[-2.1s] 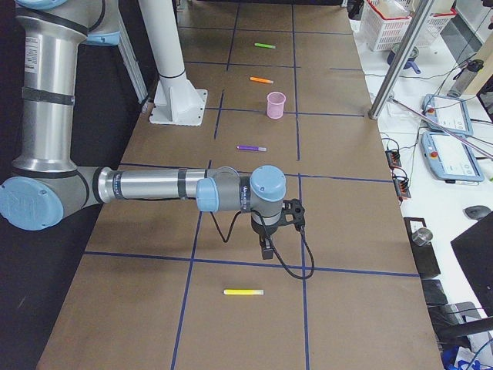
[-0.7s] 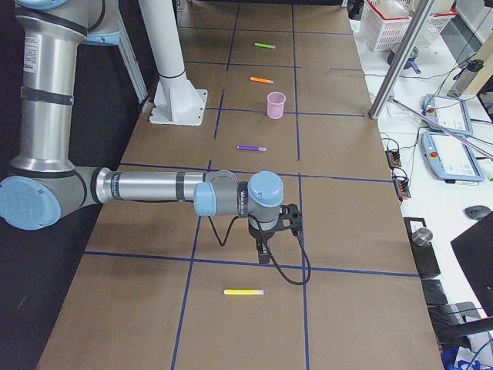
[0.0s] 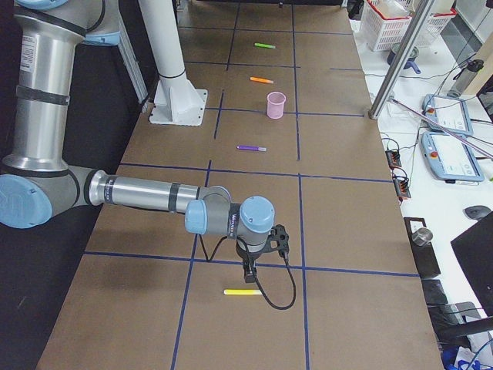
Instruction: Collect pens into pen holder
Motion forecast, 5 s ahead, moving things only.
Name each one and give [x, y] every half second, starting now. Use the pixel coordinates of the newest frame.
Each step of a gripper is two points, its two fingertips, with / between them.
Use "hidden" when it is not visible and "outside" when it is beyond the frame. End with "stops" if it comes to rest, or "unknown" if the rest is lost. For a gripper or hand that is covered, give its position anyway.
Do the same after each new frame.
robot's left gripper: [284, 1]/[281, 7] [288, 10]/[285, 16] [289, 22]/[285, 28] [287, 25]/[282, 31] [287, 26]/[282, 31] [286, 26]/[281, 32] [282, 30]/[278, 36] [279, 35]/[274, 42] [278, 41]/[273, 48] stops
robot's right gripper: [244, 249]/[248, 276] [240, 254]/[243, 281] [238, 271]/[241, 299] [236, 283]/[238, 311] [245, 277]/[246, 303] [252, 276]/[254, 301] stops

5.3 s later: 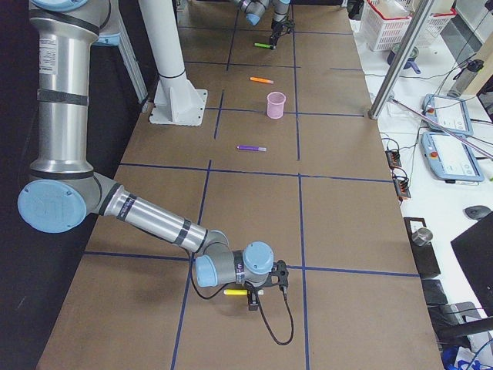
green highlighter pen: [265, 45] [266, 45] [266, 45] [280, 40] [290, 42] [298, 49] [298, 62] [291, 79] [286, 91] [283, 95] hidden
robot's left gripper: [276, 44]/[272, 49] [274, 47]/[273, 48] [275, 46]/[274, 47] [287, 39]/[285, 40] [307, 37]/[306, 38] [315, 40]/[314, 41] [310, 61]/[309, 62] [303, 78]/[302, 79] [296, 88]/[295, 89] [294, 91]/[293, 91] [294, 88]/[290, 91]

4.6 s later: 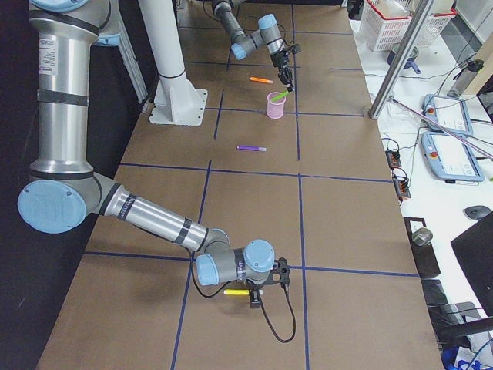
yellow highlighter pen: [243, 292] [243, 292] [243, 292] [244, 291] [248, 283] [262, 267] [276, 251] [287, 222] [294, 180] [300, 138] [296, 110]
robot's left gripper: [293, 91]/[292, 91] [294, 87]/[290, 90] [299, 81]/[295, 86] [304, 72]/[302, 77] [304, 67]/[304, 73] [305, 55]/[304, 62] [298, 53]/[294, 60] [287, 63]/[282, 71] [278, 69]/[273, 77] [273, 72]/[268, 80] [269, 75]/[263, 84]
robot's right gripper: [251, 275]/[253, 300] [251, 275]/[253, 300] [251, 275]/[253, 300] [251, 278]/[253, 297] [253, 283]/[254, 288] [262, 275]/[262, 279] [282, 256]/[283, 261] [304, 211]/[306, 215] [310, 155]/[312, 158] [308, 129]/[310, 132] [305, 104]/[306, 107]

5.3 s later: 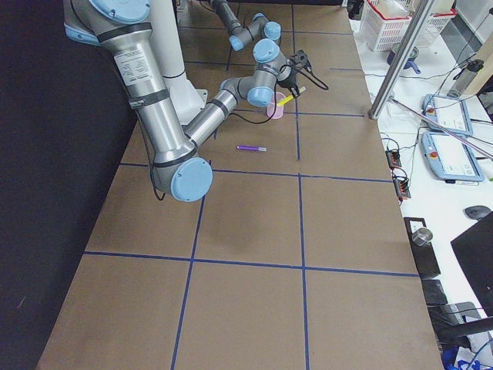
yellow highlighter pen: [291, 96] [289, 87] [287, 77] [288, 84] [286, 89] [282, 93] [280, 96] stops
robot's left gripper: [267, 77]/[261, 85] [266, 77]/[260, 86] [266, 77]/[261, 85] [266, 77]/[260, 85] [266, 77]/[260, 86] [266, 77]/[260, 86] [266, 77]/[260, 85] [265, 79]/[261, 86] [264, 81]/[262, 84] [266, 80]/[265, 82] [278, 69]/[277, 71]
robot's right gripper: [298, 92]/[300, 95] [291, 77]/[292, 80] [292, 71]/[293, 74] [295, 79]/[297, 82] [289, 84]/[290, 87] [286, 87]/[287, 90] [285, 80]/[290, 91] [296, 72]/[303, 87] [305, 72]/[311, 88] [305, 74]/[311, 90] [302, 91]/[306, 107]

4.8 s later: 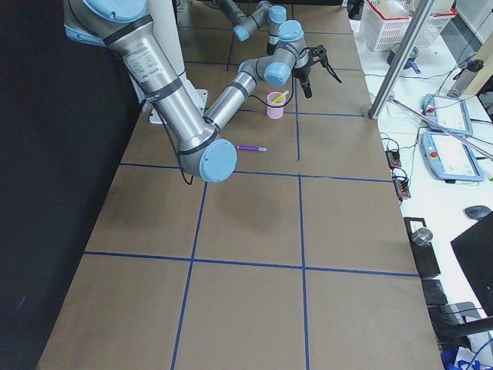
orange highlighter pen: hidden [281, 64] [289, 60] [294, 58] [295, 61] [296, 63] [296, 67] [296, 71] [294, 74] [290, 77] [287, 85]
robot's left gripper: [273, 74]/[271, 76] [285, 65]/[284, 66] [293, 60]/[292, 61] [299, 57]/[298, 58] [302, 56]/[301, 57] [300, 62]/[300, 63] [301, 64]/[301, 65] [300, 70]/[300, 71] [298, 73]/[298, 74] [295, 76]/[294, 76] [292, 85]/[291, 86]
robot's right gripper: [304, 81]/[309, 97] [294, 105]/[296, 121] [277, 109]/[277, 123] [268, 125]/[268, 138] [270, 138]/[270, 151] [268, 139]/[267, 153] [256, 139]/[254, 153] [253, 141]/[251, 155] [255, 141]/[254, 156] stops

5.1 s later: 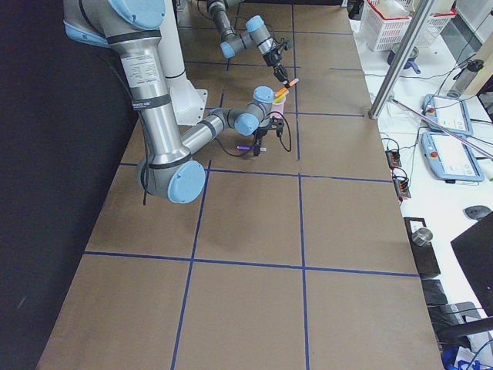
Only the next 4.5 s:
orange highlighter pen: [287, 87] [285, 90] [280, 97] hidden hidden hidden hidden hidden hidden hidden
purple highlighter pen: [251, 148] [251, 148] [251, 148] [251, 148] [251, 148] [253, 147] [255, 146] [259, 145] [272, 140] [280, 137]
robot's left gripper: [291, 87]/[290, 88] [289, 89]/[288, 90] [289, 87]/[286, 90] [290, 81]/[286, 85] [299, 62]/[297, 66] [309, 40]/[309, 43] [316, 18]/[317, 21] [318, 0]/[317, 5] outside outside/[297, 0]
robot's right gripper: [257, 141]/[256, 155] [257, 140]/[256, 154] [258, 140]/[256, 154] [258, 139]/[257, 153] [258, 142]/[257, 152] [258, 147]/[258, 151] [261, 147]/[261, 150] [266, 146]/[265, 148] [277, 139]/[277, 142] [297, 126]/[298, 129]

